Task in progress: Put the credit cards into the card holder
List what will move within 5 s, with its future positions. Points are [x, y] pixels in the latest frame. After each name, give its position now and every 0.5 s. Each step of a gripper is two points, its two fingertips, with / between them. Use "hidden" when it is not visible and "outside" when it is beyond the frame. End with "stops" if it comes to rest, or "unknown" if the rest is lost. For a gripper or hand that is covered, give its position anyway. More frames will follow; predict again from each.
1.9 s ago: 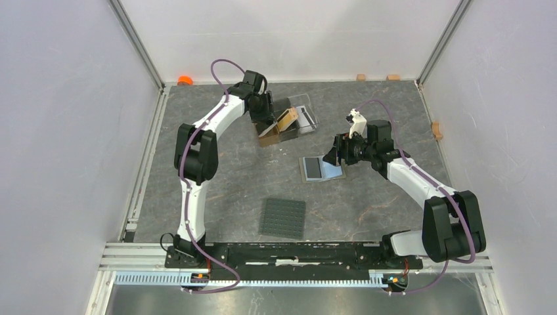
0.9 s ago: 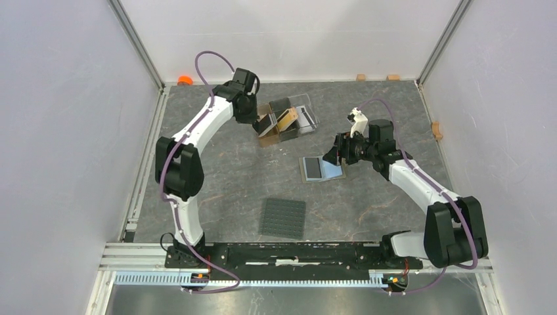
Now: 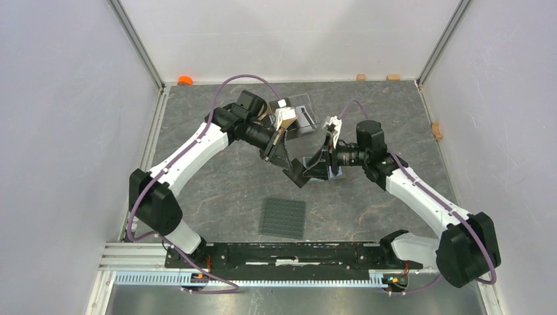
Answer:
black credit card: [298, 173] [298, 167] [298, 161] [308, 166] [317, 170] [317, 169] [317, 168] [317, 168] [318, 169] [317, 178] [316, 186]
open card holder with blue pockets: [323, 169] [323, 169] [323, 169] [324, 168] [326, 167] [324, 167] [322, 168] [323, 168] [325, 169] [324, 176] [321, 183]
robot's left gripper: [292, 169]/[292, 169] [293, 165]/[298, 171] [299, 160]/[300, 160] [304, 161]/[304, 161] [318, 170]/[318, 170] [320, 170]/[320, 170] [317, 169]/[317, 169] [321, 166]/[321, 166] [320, 168]/[320, 168] [315, 186]/[315, 186] [316, 189]/[316, 189]
robot's right gripper: [304, 172]/[306, 164] [304, 172]/[304, 172] [305, 165]/[305, 165] [322, 150]/[336, 146] [336, 169]/[352, 167] [338, 170]/[342, 170] [340, 172]/[340, 172] [341, 172]/[341, 172] [342, 173]/[342, 173] [338, 184]/[338, 184] [337, 189]/[337, 189]

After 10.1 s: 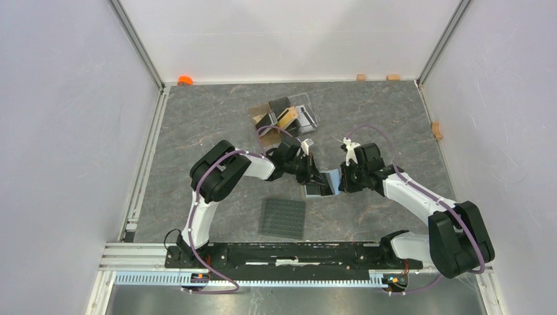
black credit card: [326, 184] [324, 183] [322, 182] [316, 181] [311, 182] [302, 185] [297, 187] [293, 177] [293, 166] [293, 169] [293, 172]
open card holder with blue pockets: [323, 184] [322, 183] [321, 181] [315, 179] [311, 180] [303, 181] stops
robot's left gripper: [325, 184]/[325, 184] [325, 183]/[325, 183] [324, 182]/[327, 181] [315, 177]/[324, 175] [312, 177]/[322, 175] [304, 181]/[309, 179] [300, 184]/[300, 184] [297, 170]/[297, 170] [299, 157]/[299, 157] [301, 161]/[301, 161] [288, 161]/[294, 162]
robot's right gripper: [339, 188]/[339, 188] [341, 189]/[341, 189] [341, 190]/[341, 190] [341, 191]/[341, 191] [336, 187]/[341, 186] [332, 188]/[337, 188] [323, 188]/[334, 186] [318, 183]/[331, 179] [306, 175]/[310, 167] [297, 177]/[297, 177] [301, 176]/[301, 176]

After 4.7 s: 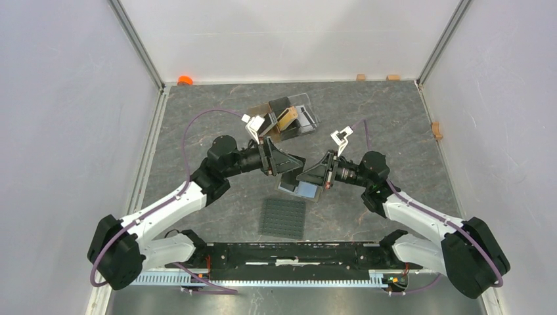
black credit card: [292, 171] [294, 173] [296, 175] [295, 176] [296, 176] [296, 177] [297, 177] stops
robot's left gripper: [295, 161]/[301, 162] [287, 171]/[293, 172] [288, 176]/[292, 177] [292, 180]/[292, 180] [286, 180]/[286, 180] [288, 183]/[288, 183] [292, 183]/[292, 183] [295, 182]/[295, 182] stops
robot's right gripper: [297, 176]/[297, 176] [301, 179]/[301, 179] [301, 182]/[301, 182] [301, 183]/[304, 178] [314, 185]/[331, 182] [320, 187]/[329, 185] [322, 178]/[325, 177] stops

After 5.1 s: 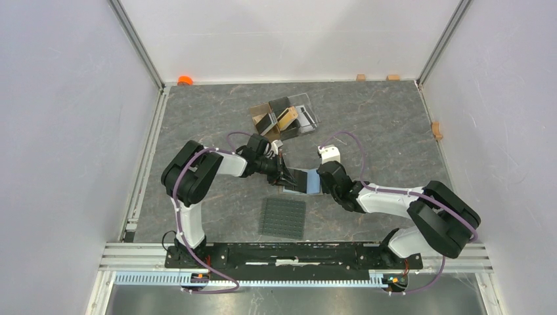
open card holder with blue pockets: [303, 181] [304, 180] [304, 181] [303, 181] [300, 180] [298, 179] [298, 179] [298, 179] [298, 178] [296, 177] [293, 175]
robot's right gripper: [325, 178]/[325, 178] [325, 177]/[325, 177] [324, 174]/[333, 173] [318, 188]/[325, 188] [317, 188]/[320, 188] stops

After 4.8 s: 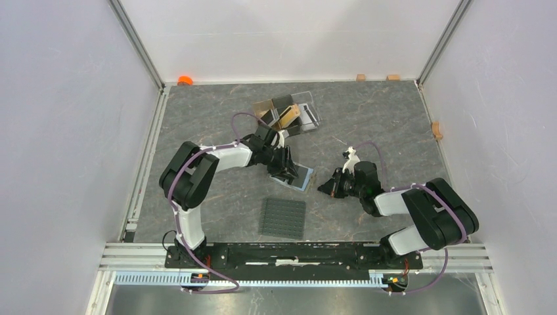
robot's left gripper: [291, 178]/[297, 176] [288, 175]/[296, 175] [293, 181]/[301, 181] [295, 181]/[303, 182] [293, 175]/[302, 176] [295, 176]/[304, 176] [300, 174]/[309, 174] [300, 174]/[310, 174] [278, 176]/[291, 175] [276, 182]/[285, 180] [277, 182]/[285, 181]
robot's right gripper: [319, 188]/[319, 188] [319, 187]/[322, 187] [309, 185]/[322, 182] [312, 176]/[322, 174] [320, 174]/[320, 174] [320, 175]/[320, 175] [320, 175]/[320, 175] [324, 174]/[325, 174] [318, 171]/[327, 169] [313, 181]/[317, 180] [314, 182]/[318, 182]

